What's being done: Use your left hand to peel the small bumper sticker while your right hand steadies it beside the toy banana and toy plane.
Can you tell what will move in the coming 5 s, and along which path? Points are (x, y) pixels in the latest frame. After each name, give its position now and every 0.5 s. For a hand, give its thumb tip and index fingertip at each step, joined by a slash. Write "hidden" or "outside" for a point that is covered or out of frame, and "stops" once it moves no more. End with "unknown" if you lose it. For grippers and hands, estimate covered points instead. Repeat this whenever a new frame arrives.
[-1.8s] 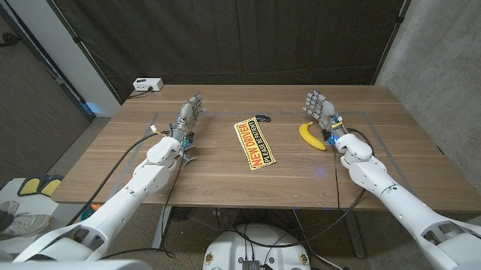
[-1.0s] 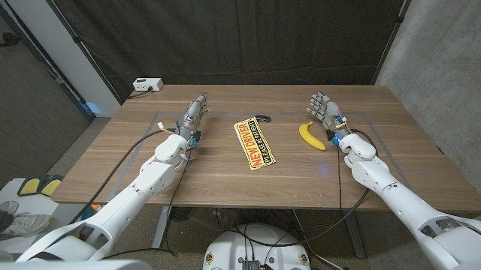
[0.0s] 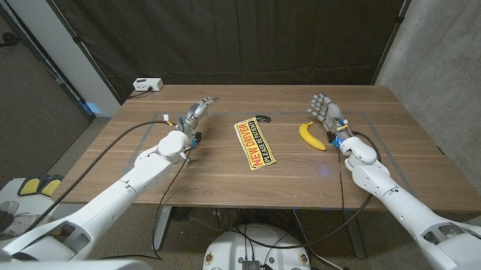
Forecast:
left robot hand: (210, 103)/(219, 98) (215, 105)/(225, 102) (221, 107)/(231, 106) (225, 109)/(235, 110) (228, 112)/(237, 114) (230, 114)/(240, 118) (232, 116)/(242, 121) (233, 118)/(241, 124) (236, 120)/(242, 127) (242, 122)/(243, 129) (243, 123)/(240, 129)
right robot hand: (323, 102)/(321, 93) (324, 103)/(322, 94) (326, 104)/(324, 95) (327, 105)/(326, 96) (329, 105)/(327, 96) (331, 106)/(329, 97) (333, 107)/(331, 98) (335, 108)/(334, 99) (338, 110)/(336, 102) stops

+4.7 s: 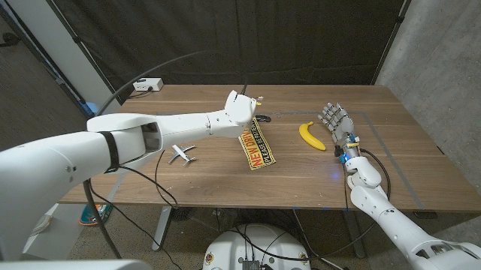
yellow NEW DRIVER bumper sticker: (255, 143) (249, 140) (243, 136) (234, 134) (230, 133) (228, 132) (230, 132) (242, 136) (249, 138) stops
left robot hand: (244, 123)/(243, 130) (243, 123)/(238, 128) (241, 123)/(232, 127) (236, 122)/(225, 125) (231, 121)/(219, 123) (230, 119)/(218, 121) (231, 120)/(221, 119) (237, 122)/(227, 115) (243, 115)/(232, 110) (250, 109)/(237, 108) (246, 116)/(234, 115)
right robot hand: (340, 112)/(338, 103) (339, 112)/(338, 103) (339, 112)/(338, 103) (340, 110)/(338, 101) (340, 108)/(338, 99) (343, 105)/(341, 96) (344, 103)/(341, 93) (344, 101)/(341, 91) stops

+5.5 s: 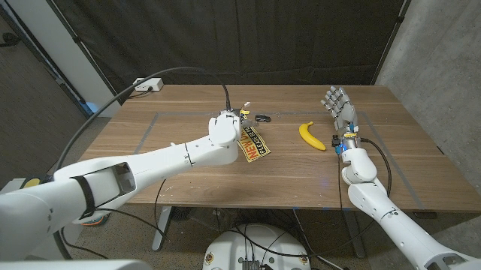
yellow NEW DRIVER bumper sticker: (249, 138) (249, 138) (248, 138) (247, 137) (239, 128) (234, 124) (231, 122) (228, 118) (235, 118) (239, 111) (249, 98)
left robot hand: (257, 124)/(240, 121) (261, 131)/(243, 126) (257, 133)/(242, 126) (252, 133)/(240, 126) (242, 127)/(233, 119) (236, 124)/(226, 119) (233, 123)/(223, 119) (233, 122)/(224, 118) (239, 124)/(232, 117) (242, 111)/(236, 103) (250, 98)/(245, 87)
right robot hand: (344, 99)/(341, 88) (346, 100)/(344, 89) (347, 101)/(345, 91) (347, 102)/(345, 91) (347, 101)/(345, 90) (346, 100)/(343, 89) (342, 98)/(339, 87) (338, 95)/(336, 84) (336, 94)/(334, 83) (336, 94)/(334, 83) (333, 96)/(328, 84)

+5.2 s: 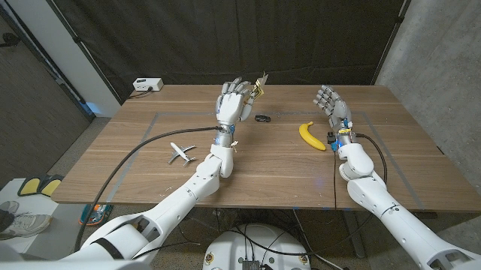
yellow NEW DRIVER bumper sticker: (255, 92) (273, 95) (284, 97) (288, 99) (287, 100) (283, 100) (280, 100) (278, 101) stops
left robot hand: (254, 94)/(250, 83) (271, 98)/(268, 87) (275, 102)/(274, 88) (277, 104)/(277, 94) (275, 104)/(274, 97) (269, 103)/(269, 96) (264, 103)/(265, 94) stops
right robot hand: (331, 97)/(325, 86) (322, 103)/(316, 92) (311, 102)/(313, 92) (305, 99)/(312, 89) (303, 97)/(311, 85) (302, 94)/(310, 81) (300, 92)/(309, 77) (298, 91)/(307, 73) (295, 90)/(302, 76) (292, 90)/(296, 77) (290, 90)/(291, 81)

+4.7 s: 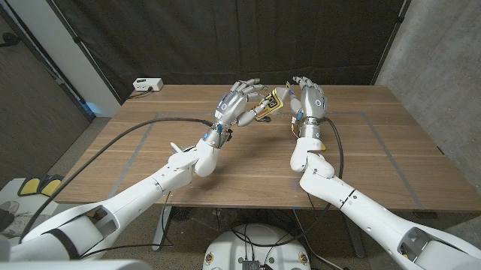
yellow NEW DRIVER bumper sticker: (274, 101) (274, 100) (278, 99) (282, 100) (282, 99) (282, 103) (283, 116) (273, 120) (266, 122) (264, 120) (262, 113)
left robot hand: (265, 106)/(264, 97) (265, 106)/(264, 96) (269, 106)/(268, 98) (276, 108)/(273, 97) (272, 106)/(269, 96) (263, 100)/(264, 95) (254, 91)/(259, 93) (247, 83)/(255, 90) (249, 80)/(255, 88) (256, 87)/(257, 95) (256, 89)/(256, 96)
right robot hand: (290, 90)/(293, 78) (290, 89)/(290, 83) (290, 91)/(292, 83) (290, 92)/(294, 82) (297, 90)/(299, 81) (299, 89)/(298, 82) (290, 92)/(288, 85) (278, 93)/(275, 87) (269, 94)/(265, 88) stops

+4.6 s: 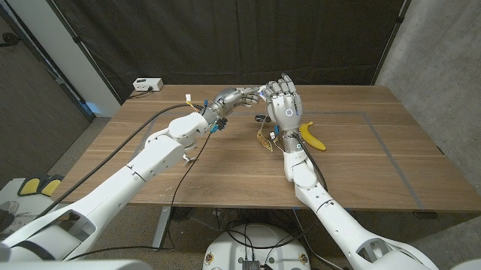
yellow NEW DRIVER bumper sticker: (264, 119) (261, 111) (259, 103) (250, 116) (247, 118) (245, 117) (249, 116) (252, 115) (254, 116) (258, 118) (259, 117)
left robot hand: (258, 89)/(258, 97) (256, 89)/(256, 96) (253, 90)/(253, 95) (249, 90)/(250, 98) (243, 94)/(245, 101) (240, 92)/(241, 99) (245, 90)/(244, 92) (249, 89)/(247, 86) (252, 90)/(252, 87) (255, 93)/(255, 89) (257, 95)/(257, 90)
right robot hand: (267, 94)/(263, 89) (268, 94)/(264, 89) (269, 94)/(265, 89) (273, 93)/(268, 88) (276, 92)/(271, 86) (276, 86)/(269, 78) (273, 91)/(267, 84) (268, 93)/(265, 90) (258, 90)/(265, 94) stops

